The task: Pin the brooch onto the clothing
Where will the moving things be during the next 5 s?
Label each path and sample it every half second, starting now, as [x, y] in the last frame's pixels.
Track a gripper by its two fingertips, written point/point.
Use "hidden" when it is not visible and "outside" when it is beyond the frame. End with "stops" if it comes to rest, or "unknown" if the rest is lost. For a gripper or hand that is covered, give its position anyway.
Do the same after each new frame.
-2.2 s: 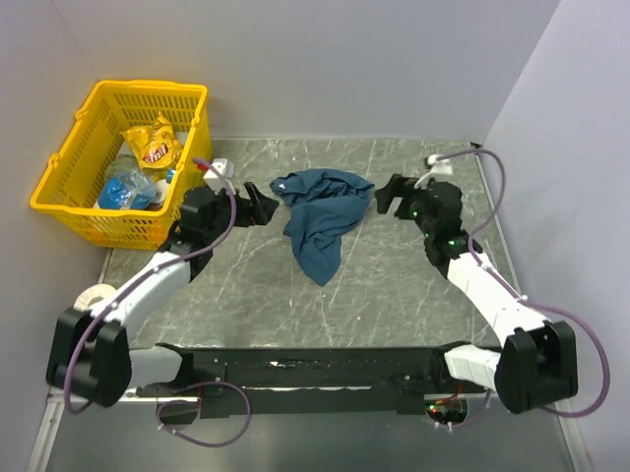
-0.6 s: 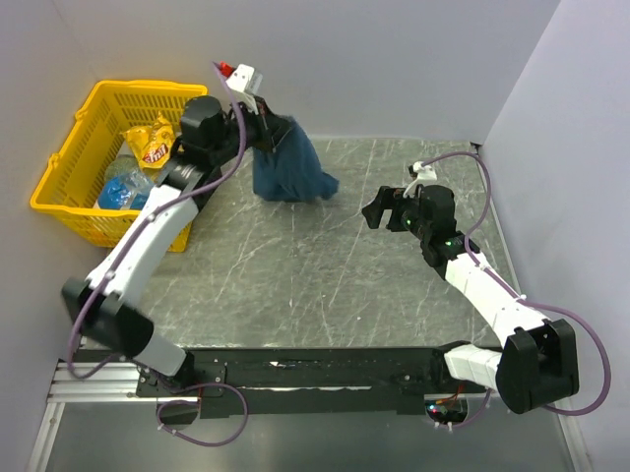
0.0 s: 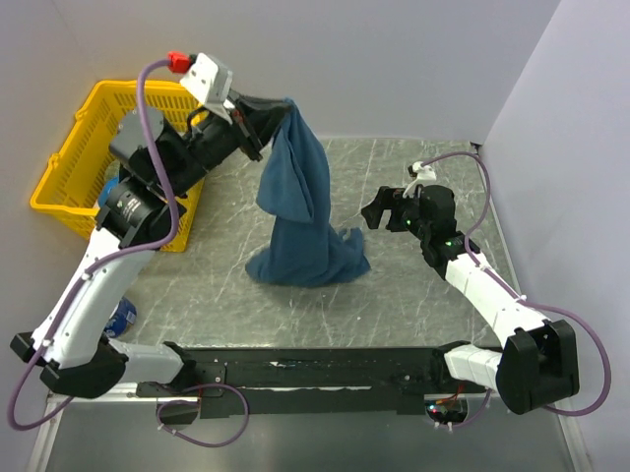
blue t-shirt: [303, 218] [302, 223] [301, 228] [300, 230] [300, 227] [306, 219] [312, 222] [335, 223] [335, 223] [334, 221] [333, 218]
robot's left gripper: [290, 103]/[290, 103] [270, 85]/[270, 85] [243, 120]/[273, 120] [243, 250]/[272, 248] [257, 278]/[283, 275] [272, 254]/[272, 254] [287, 194]/[312, 197] [263, 218]/[292, 221] [258, 238]/[283, 235] stops
robot's right gripper: [363, 210]/[391, 209] [364, 212]/[392, 212] [351, 239]/[380, 236] [357, 258]/[359, 258] [356, 239]/[356, 239] [356, 223]/[356, 223] [364, 219]/[364, 219] [389, 215]/[410, 225] [331, 243]/[351, 237] [326, 245]/[336, 241] [341, 229]/[341, 229]

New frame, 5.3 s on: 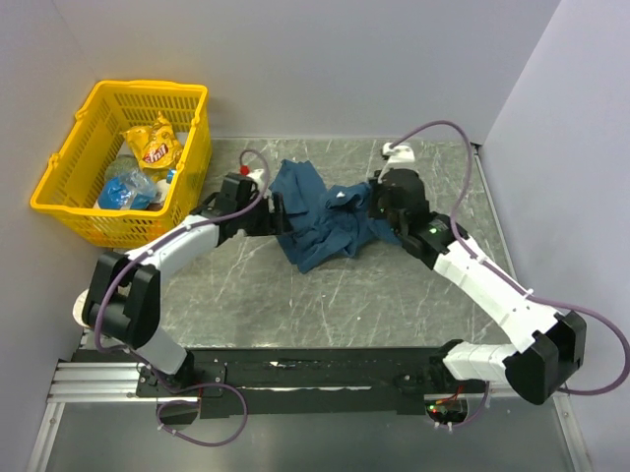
robot's left gripper: [270, 231]/[292, 230] [312, 238]/[333, 246] [332, 246]/[355, 261] [336, 247]/[357, 263] [342, 251]/[347, 254] [302, 212]/[306, 214] [312, 228]/[335, 239] [347, 245]/[367, 261] [350, 252]/[351, 253] [319, 231]/[321, 233] [304, 249]/[324, 262]
robot's right gripper: [372, 195]/[372, 195] [379, 201]/[379, 201] [374, 206]/[374, 206] [375, 206]/[375, 206] [376, 206]/[376, 206] [371, 209]/[371, 209] [376, 210]/[376, 210] [388, 217]/[388, 217] [387, 216]/[387, 216] [381, 217]/[381, 217] [372, 223]/[372, 223]

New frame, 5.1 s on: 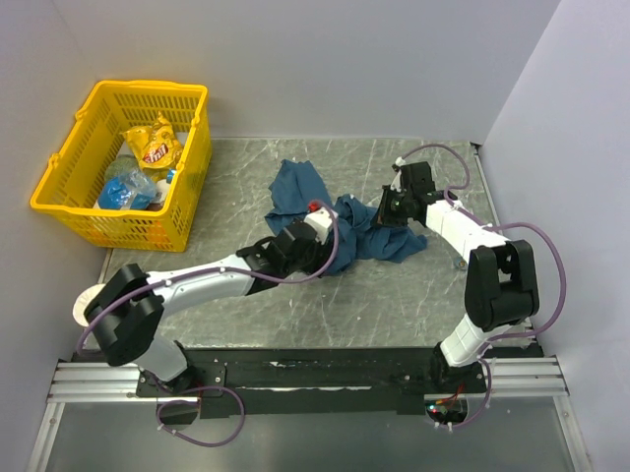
blue t-shirt: [336, 219] [336, 219] [336, 219] [336, 219] [336, 218] [312, 216] [309, 220] [299, 225] stops
robot's left gripper: [308, 245]/[329, 258] [333, 245]/[352, 258] [338, 252]/[355, 264] [341, 257]/[341, 257] [301, 223]/[301, 223] [220, 184]/[220, 184] [211, 178]/[211, 178] [216, 167]/[216, 167] stops
robot's right gripper: [373, 223]/[373, 223] [375, 224]/[375, 224] [375, 224]/[375, 224] [375, 224]/[375, 224] [373, 225]/[373, 225] [358, 213]/[358, 213] [359, 186]/[360, 185] [349, 209]/[379, 204] [342, 264]/[361, 255] [348, 279]/[361, 272] [362, 265]/[362, 265]

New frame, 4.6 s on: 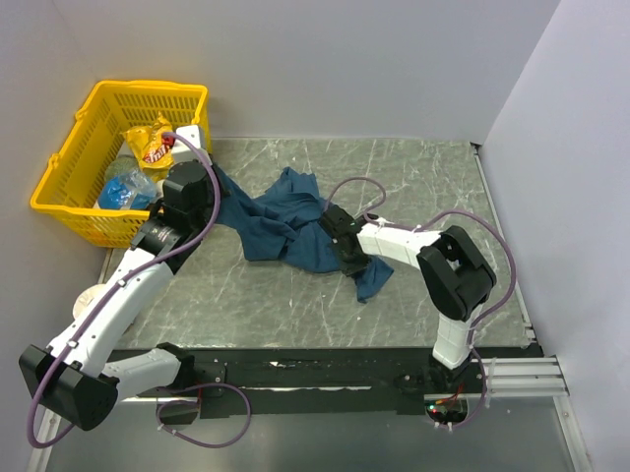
blue t-shirt: [295, 225] [294, 218] [293, 217] [293, 241] [296, 203] [309, 143] [312, 171] [309, 218] [307, 235] [306, 243] [306, 243]
robot's left gripper: [214, 169]/[214, 169] [213, 168]/[213, 168] [171, 151]/[171, 151] [138, 128]/[138, 128] [222, 95]/[222, 95] outside [179, 111]/[179, 111] [173, 195]/[173, 195] [149, 254]/[172, 229] [230, 236]/[260, 231] [262, 250]/[286, 251]
robot's right gripper: [354, 274]/[357, 273] [365, 239]/[365, 239] [414, 192]/[414, 192] [419, 169]/[419, 169] [388, 122]/[388, 122] [452, 34]/[452, 34] [429, 139]/[429, 139] [416, 227]/[416, 227] [398, 253]/[423, 262] [344, 252]/[369, 246] [331, 272]/[346, 264]

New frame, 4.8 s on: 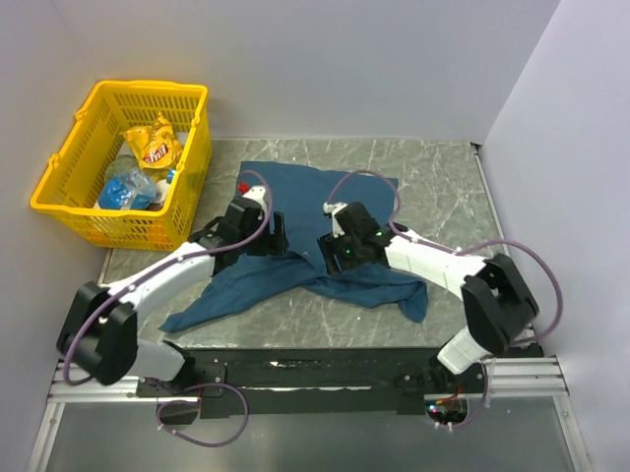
blue t-shirt: [306, 243] [306, 243] [306, 243] [306, 243] [306, 242] [306, 243] [301, 266] stops
robot's left gripper: [259, 243]/[285, 244] [266, 248]/[288, 250] [272, 255]/[284, 256] [278, 254]/[278, 254] [277, 240]/[277, 240] [275, 279]/[275, 279] [264, 305]/[293, 316] [234, 255]/[268, 252] [256, 193]/[287, 192] [240, 185]/[267, 180] [230, 191]/[258, 186]
robot's right gripper: [330, 271]/[350, 261] [337, 266]/[337, 266] [329, 263]/[335, 261] [324, 270]/[331, 268] [331, 250]/[331, 250] [341, 293]/[341, 293] [338, 354]/[349, 342] [328, 256]/[354, 247] [361, 188]/[387, 191] [374, 194]/[398, 201] [380, 195]/[403, 202]

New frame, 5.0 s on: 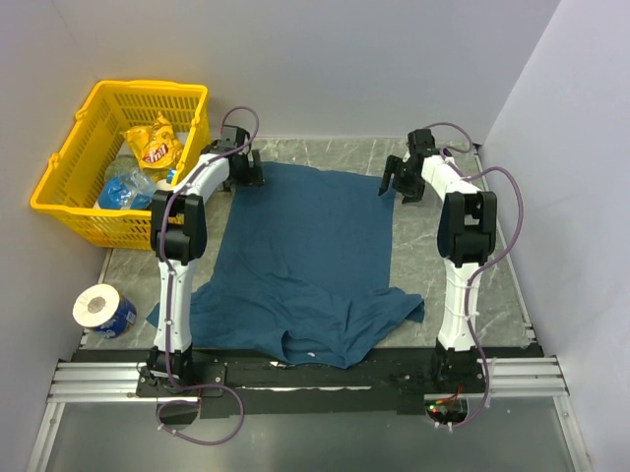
blue t-shirt: [300, 268] [300, 268] [300, 268] [302, 266] [306, 256] [310, 247] stops
robot's left gripper: [230, 191]/[258, 186] [230, 191]/[251, 188] [238, 188]/[239, 188] [243, 185]/[243, 185] [243, 159]/[243, 159] [237, 155]/[241, 154] [230, 159]/[258, 153] [238, 194]/[266, 191] [264, 220]/[288, 222] [271, 261]/[287, 264] [271, 270]/[287, 273]
robot's right gripper: [380, 195]/[403, 202] [379, 194]/[396, 201] [384, 195]/[384, 195] [387, 184]/[387, 184] [387, 141]/[387, 141] [377, 136]/[385, 138] [376, 142]/[402, 147] [396, 212]/[424, 221] [420, 246]/[448, 259] [426, 261]/[446, 272] [412, 268]/[431, 278]

